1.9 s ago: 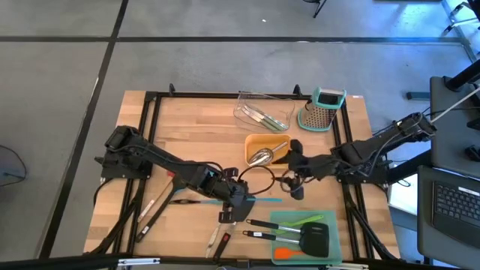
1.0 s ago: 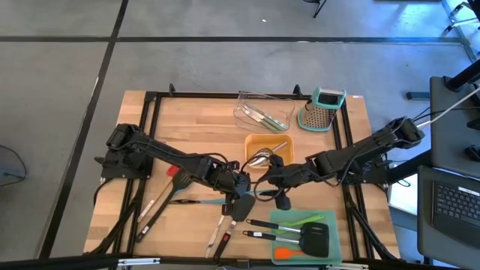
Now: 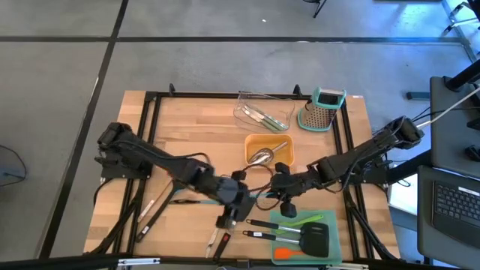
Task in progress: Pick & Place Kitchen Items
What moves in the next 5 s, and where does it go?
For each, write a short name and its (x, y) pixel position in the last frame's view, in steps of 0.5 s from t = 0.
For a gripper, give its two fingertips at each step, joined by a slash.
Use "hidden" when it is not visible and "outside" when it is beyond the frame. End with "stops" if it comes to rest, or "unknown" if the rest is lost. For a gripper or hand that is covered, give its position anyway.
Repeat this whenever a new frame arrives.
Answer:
blue silicone spatula: (249, 195) (270, 197) (300, 214) (302, 216) (305, 218) (305, 219) (303, 218) (301, 218) stops
robot's left gripper: (252, 202)/(249, 214) (252, 196)/(249, 211) (257, 200)/(253, 216) (258, 197)/(254, 213) (258, 196)/(255, 212) (258, 196)/(254, 211) (258, 194)/(255, 209) (258, 194)/(255, 209) (258, 194)/(255, 209) (258, 194)/(255, 209) (253, 183)/(252, 197)
robot's right gripper: (267, 198)/(267, 197) (290, 202)/(290, 201) (307, 215)/(307, 214) (311, 212)/(311, 210) (310, 217)/(310, 216) (312, 218)/(312, 217) (310, 219)/(310, 218) (307, 217)/(307, 216) (306, 218)/(306, 214) (307, 219)/(307, 215) (305, 229)/(304, 225)

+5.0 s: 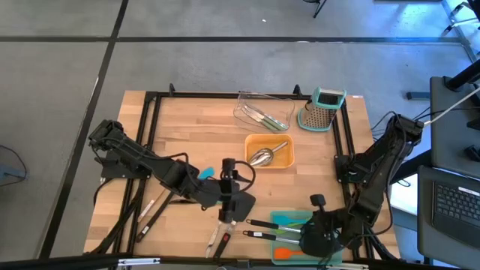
robot's left gripper: (253, 183)/(252, 197) (238, 173)/(240, 186) (224, 169)/(229, 181) (214, 173)/(221, 183) (200, 188)/(208, 196) (169, 207)/(178, 214) (158, 214)/(167, 220) (158, 209)/(166, 215) (157, 203)/(165, 209) (157, 200)/(164, 205) (161, 202)/(163, 204)
robot's right gripper: (305, 229)/(304, 225) (289, 215)/(288, 210) (277, 200)/(276, 196) (260, 185)/(258, 181) (260, 166)/(257, 163) (260, 163)/(257, 160) (262, 164)/(259, 161) (263, 166)/(260, 162) (264, 170)/(261, 166) (264, 170)/(261, 167) (268, 173)/(265, 170)

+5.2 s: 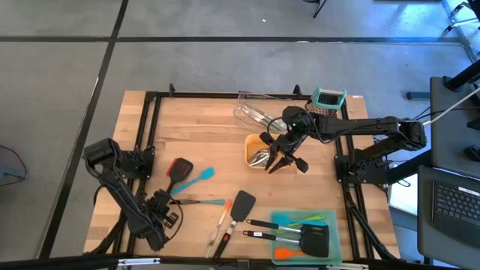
black slotted turner: (167, 195) (175, 197) (176, 198) (176, 198) (177, 199) (182, 199) (189, 197) (208, 192) (229, 186) (241, 188) (246, 184)
robot's left gripper: (161, 203)/(163, 204) (175, 207)/(175, 207) (175, 200)/(176, 201) (173, 197)/(183, 203) (176, 199)/(180, 201) (182, 202)/(184, 203) (190, 196)/(191, 198) (208, 189)/(209, 192) (225, 184)/(225, 187) (239, 185)/(239, 188) (245, 183)/(244, 185)
robot's right gripper: (268, 173)/(265, 170) (268, 173)/(265, 170) (268, 173)/(265, 170) (268, 173)/(265, 170) (269, 175)/(265, 172) (271, 179)/(268, 176) (274, 184)/(270, 182) (274, 189)/(271, 186) (276, 198)/(270, 193) (266, 193)/(261, 185) (258, 186)/(257, 180)

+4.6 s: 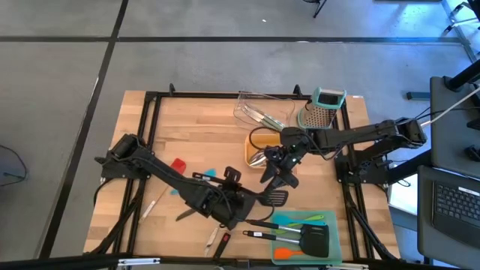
black slotted turner: (243, 189) (247, 183) (248, 183) (247, 186) (255, 182) (270, 183) (273, 192) (269, 197) (264, 191) (261, 191) (259, 190)
robot's left gripper: (241, 185)/(240, 188) (246, 180)/(244, 183) (246, 178)/(245, 180) (249, 184)/(247, 190) (259, 196)/(256, 210) (238, 177)/(240, 189) (233, 164)/(239, 175) (243, 190)/(247, 200) (254, 183)/(258, 195) (253, 169)/(259, 184) (252, 164)/(257, 171)
robot's right gripper: (265, 191)/(261, 183) (257, 191)/(256, 184) (255, 196)/(255, 192) (258, 199)/(258, 198) (262, 192)/(262, 191) (275, 193)/(276, 192) (281, 205)/(281, 204) (271, 202)/(271, 200) (263, 191)/(264, 190) (261, 190)/(262, 189) (258, 184)/(258, 183)

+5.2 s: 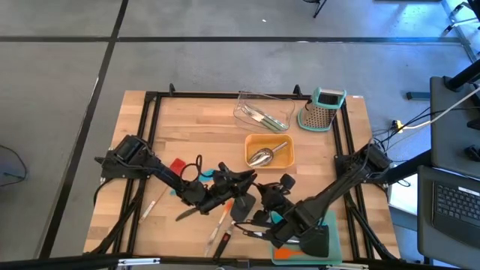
black slotted turner: (258, 189) (259, 203) (267, 230) (276, 235) (282, 237) (283, 237) (284, 235) (287, 231) (289, 227) (296, 221) (307, 218)
black turner with steel neck: (291, 228) (291, 228) (291, 228) (291, 228) (291, 228) (291, 228) (291, 227) (292, 225) (293, 223) (294, 221) (295, 219)
robot's left gripper: (255, 172)/(256, 175) (262, 192)/(263, 195) (264, 222)/(263, 226) (287, 234)/(286, 238) (286, 238)/(285, 242) (286, 239)/(286, 239) (285, 240)/(285, 240) (286, 239)/(286, 239) (286, 229)/(285, 236) (267, 206)/(273, 221) (259, 198)/(266, 210)
robot's right gripper: (258, 185)/(259, 184) (259, 204)/(263, 196) (289, 245)/(290, 234) (285, 248)/(287, 234) (274, 243)/(277, 228) (273, 239)/(274, 234) (271, 234)/(272, 230) (268, 230)/(268, 229) (276, 224)/(276, 223) (283, 216)/(283, 215) (303, 215)/(303, 214)

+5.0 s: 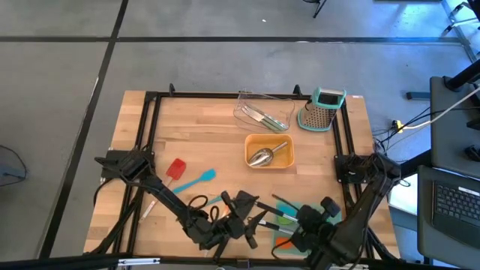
blue silicone spatula: (305, 214) (307, 213) (313, 212) (314, 212) (314, 212) (314, 212) (314, 212) (310, 213) (304, 214) stops
black slotted turner: (307, 218) (303, 221) (306, 221) (305, 221) (305, 221) (305, 221) (305, 221) (301, 222) (295, 224) stops
teal tray: (308, 230) (312, 229) (319, 229) (320, 229) (320, 229) (320, 229) (320, 229) (316, 231) (309, 232) stops
black turner with steel neck: (295, 219) (300, 219) (306, 220) (307, 220) (307, 220) (307, 220) (307, 220) (303, 220) (296, 221) stops
black turner with red-dot handle: (293, 232) (297, 232) (304, 232) (305, 232) (305, 232) (305, 232) (305, 232) (301, 233) (294, 235) stops
orange silicone spatula: (299, 245) (303, 245) (309, 245) (311, 245) (311, 245) (311, 245) hidden hidden hidden hidden (296, 246)
green silicone utensil: (304, 218) (307, 217) (313, 216) (314, 216) (314, 216) (314, 216) (314, 216) (310, 217) (304, 218) stops
robot's left gripper: (259, 198)/(266, 210) (259, 198)/(266, 211) (260, 198)/(267, 210) (260, 198)/(267, 210) (259, 197)/(266, 209) (255, 193)/(263, 205) (252, 195)/(260, 207) (248, 194)/(257, 205) stops
robot's right gripper: (303, 215)/(303, 214) (300, 218)/(301, 217) (300, 218)/(301, 217) (300, 222)/(305, 217) (299, 227)/(303, 221) (307, 245)/(309, 239) (298, 237)/(298, 237) (287, 237)/(287, 237) (273, 235)/(273, 235) (283, 224)/(283, 224) (288, 211)/(288, 211)

